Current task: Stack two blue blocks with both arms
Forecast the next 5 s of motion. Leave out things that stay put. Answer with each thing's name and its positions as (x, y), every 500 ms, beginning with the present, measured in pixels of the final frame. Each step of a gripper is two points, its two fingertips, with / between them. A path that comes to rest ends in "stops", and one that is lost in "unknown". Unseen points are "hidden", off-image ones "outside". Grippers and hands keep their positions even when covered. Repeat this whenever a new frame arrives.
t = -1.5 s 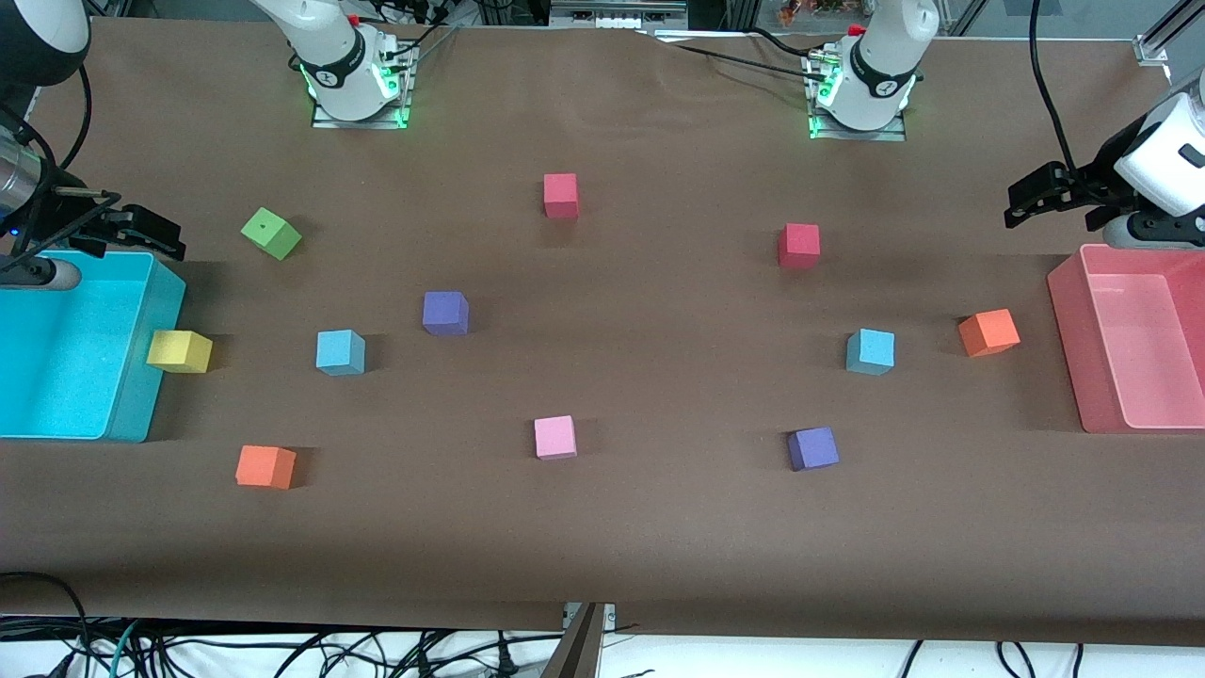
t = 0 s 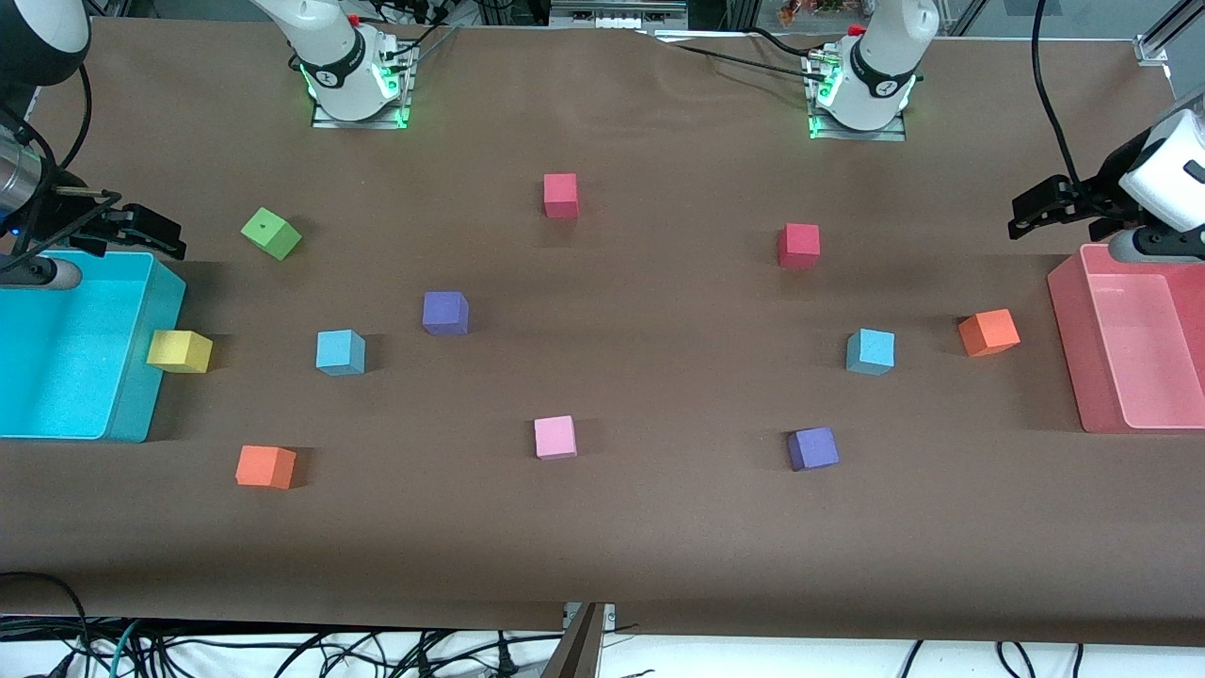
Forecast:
robot's right gripper: (107, 250)/(179, 253) (107, 249)/(179, 253) (108, 249)/(179, 252) (108, 249)/(179, 252) (108, 248)/(180, 252) (142, 261)/(211, 262) (241, 313)/(301, 309) (285, 333)/(338, 329) (303, 336)/(353, 331) (308, 344)/(357, 340) (313, 351)/(356, 348)

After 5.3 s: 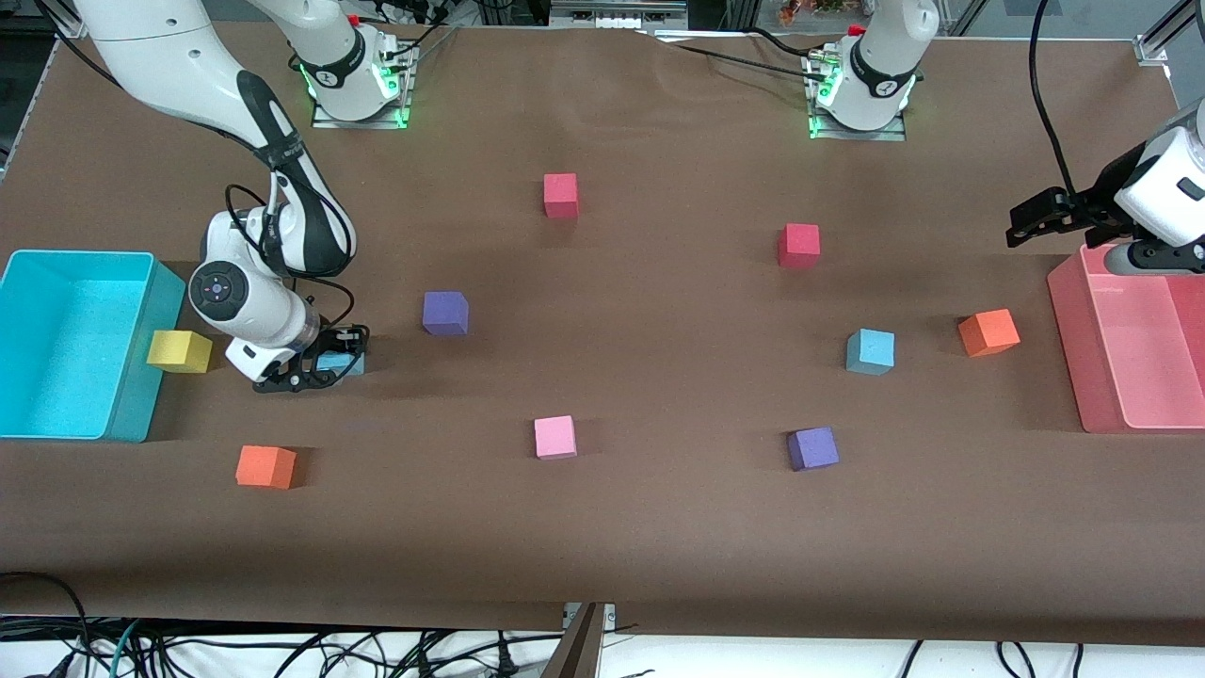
light blue block: (341, 352) (361, 352) (438, 345) (542, 330) (592, 317) (642, 304) (644, 300) hidden hidden hidden hidden
robot's left gripper: (1012, 239)/(1084, 239) (1010, 242)/(1082, 242) (1009, 245)/(1081, 245) (1009, 251)/(1080, 250) (1004, 256)/(1074, 255) (1004, 256)/(1074, 255) (1002, 256)/(1072, 256) (991, 270)/(1058, 269) (939, 305)/(1001, 306) (892, 331)/(947, 333) (870, 337)/(921, 339)
robot's right gripper: (325, 355)/(354, 353) (328, 358)/(359, 355) (407, 340)/(439, 338) (551, 308)/(582, 306) (606, 302)/(634, 300) (626, 298)/(652, 296) (623, 302)/(667, 300) (629, 309)/(679, 305) (614, 309)/(666, 294) (608, 337)/(650, 301) (615, 344)/(643, 298)

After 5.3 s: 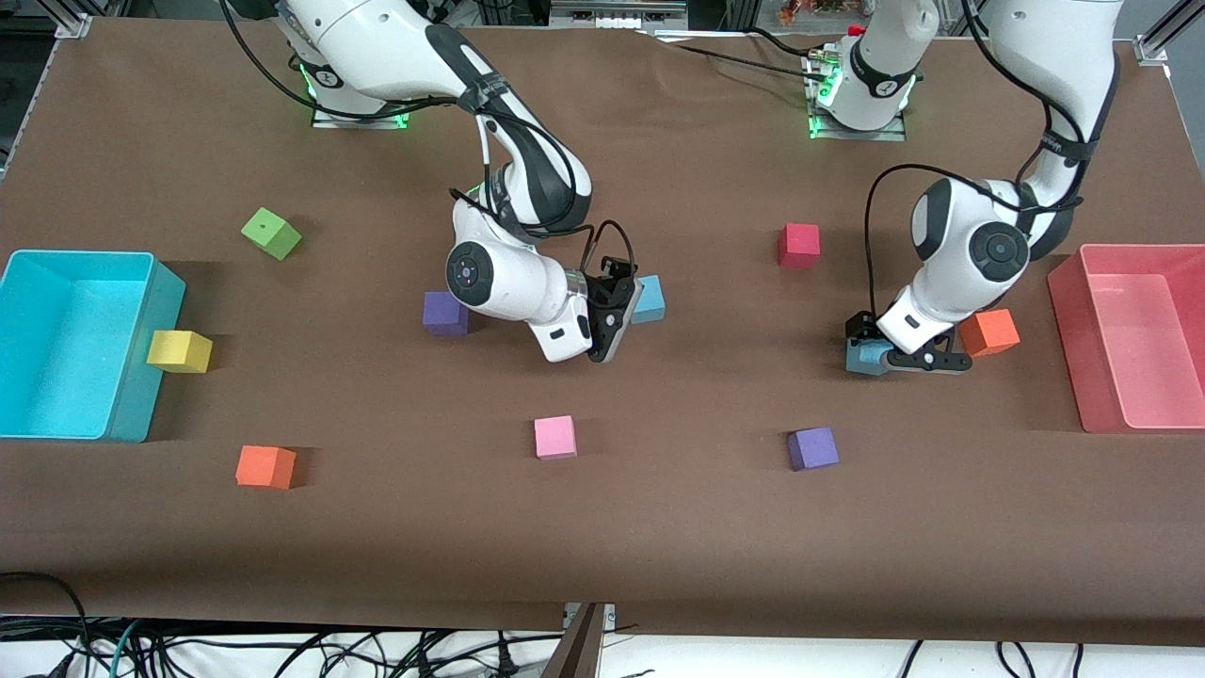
light blue block: (870, 350) (868, 350) (863, 350) (831, 337) (719, 289) (664, 285) hidden hidden hidden hidden hidden
robot's left gripper: (854, 341)/(904, 344) (843, 341)/(891, 343) (847, 347)/(876, 348) (825, 329)/(855, 326) (699, 278)/(728, 270) (645, 278)/(674, 271) (633, 287)/(660, 280) (628, 282)/(655, 275) (629, 285)/(659, 277) (618, 291)/(667, 279) (674, 312)/(725, 294)
robot's right gripper: (614, 338)/(636, 290) (608, 339)/(619, 289) (603, 333)/(610, 284) (607, 321)/(611, 272) (600, 322)/(596, 274) stops

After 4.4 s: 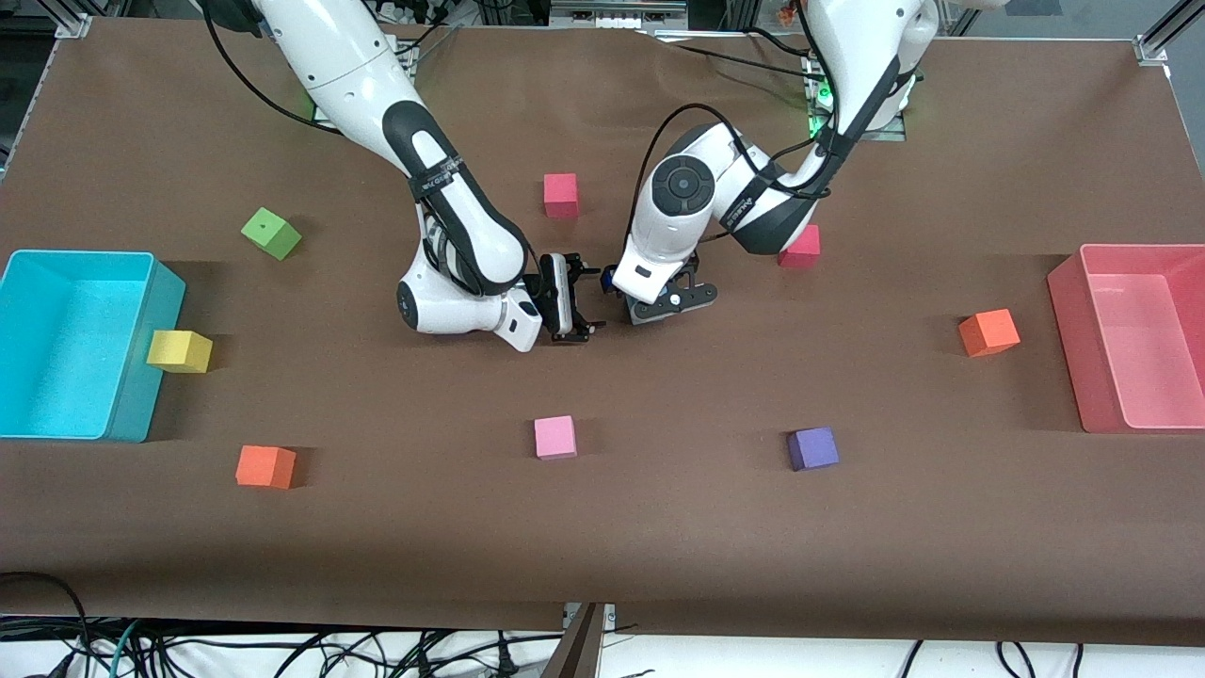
robot's left gripper: (618, 291)/(667, 278) (656, 311)/(707, 293) (781, 285)/(842, 273) (928, 272)/(999, 270) (994, 249)/(1071, 247) (993, 244)/(1070, 242) (993, 236)/(1071, 233) (1006, 237)/(1084, 232) (1013, 239)/(1092, 234) (1023, 238)/(1102, 237) (1048, 243)/(1124, 248)
robot's right gripper: (601, 322)/(596, 274) (601, 322)/(596, 274) (598, 324)/(594, 276) (580, 320)/(571, 272) (490, 298)/(475, 245) (387, 322)/(377, 265) (253, 324)/(282, 266) (178, 300)/(235, 259) (87, 288)/(163, 267) (62, 222)/(136, 225) (78, 206)/(150, 216)

